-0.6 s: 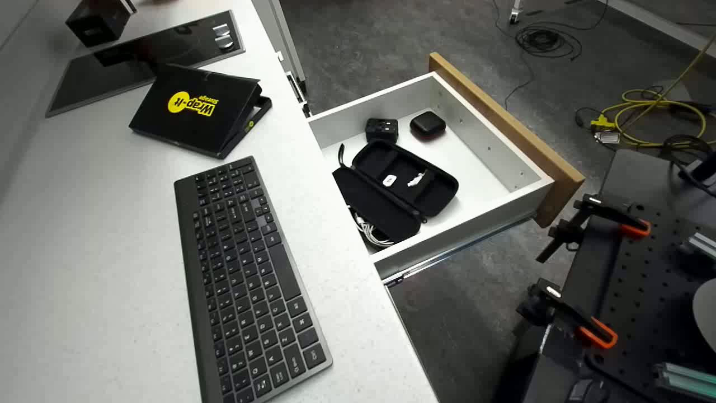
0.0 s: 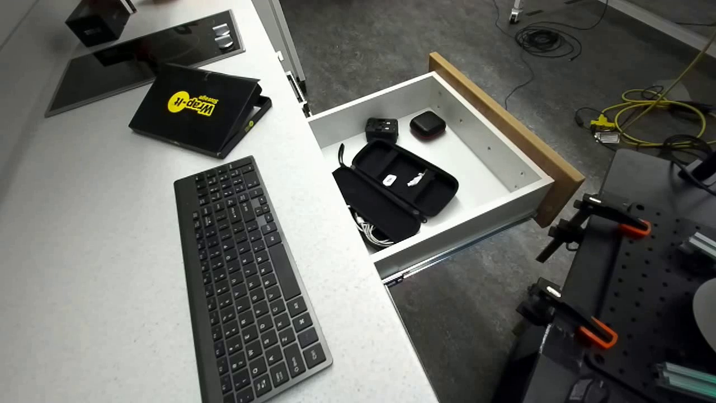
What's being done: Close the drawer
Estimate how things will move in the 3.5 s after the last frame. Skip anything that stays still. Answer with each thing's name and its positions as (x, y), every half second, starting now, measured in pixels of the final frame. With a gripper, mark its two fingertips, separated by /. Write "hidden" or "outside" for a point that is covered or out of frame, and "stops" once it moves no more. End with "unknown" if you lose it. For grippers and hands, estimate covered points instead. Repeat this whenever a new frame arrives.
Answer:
white drawer with wooden front: (425, 175) (425, 175) (425, 175) (425, 175) (420, 177) (377, 195) hidden hidden
robot gripper: outside outside outside (501, 70)/(513, 76) (488, 93)/(497, 99) (435, 114)/(442, 121) (379, 138)/(385, 144) (329, 161)/(335, 168)

